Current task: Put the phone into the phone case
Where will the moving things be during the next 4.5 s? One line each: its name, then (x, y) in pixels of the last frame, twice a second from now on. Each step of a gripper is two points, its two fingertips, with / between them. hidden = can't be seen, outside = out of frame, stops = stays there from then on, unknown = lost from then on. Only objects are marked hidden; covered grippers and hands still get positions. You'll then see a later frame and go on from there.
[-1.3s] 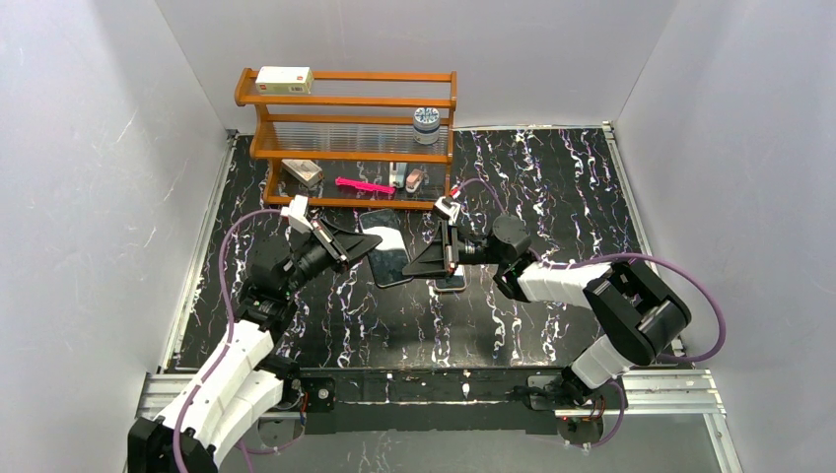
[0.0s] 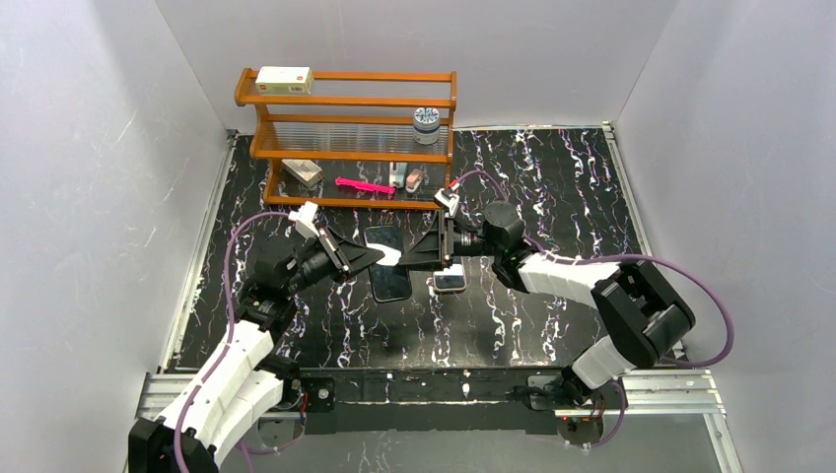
robot's left gripper: (382, 253)/(382, 253) (378, 258)/(381, 254) (373, 257)/(374, 256) (349, 272)/(372, 257) (325, 264)/(356, 255) (322, 264)/(353, 255) (321, 264)/(353, 255) (324, 263)/(355, 254) (326, 252)/(355, 242) (325, 247)/(353, 238)
robot's right gripper: (400, 259)/(402, 264) (398, 264)/(398, 264) (398, 267)/(398, 267) (398, 265)/(398, 266) (399, 268)/(399, 268) (398, 272)/(401, 274) (399, 270)/(411, 276) (406, 252)/(430, 258) (440, 240)/(468, 242) (446, 239)/(475, 242)

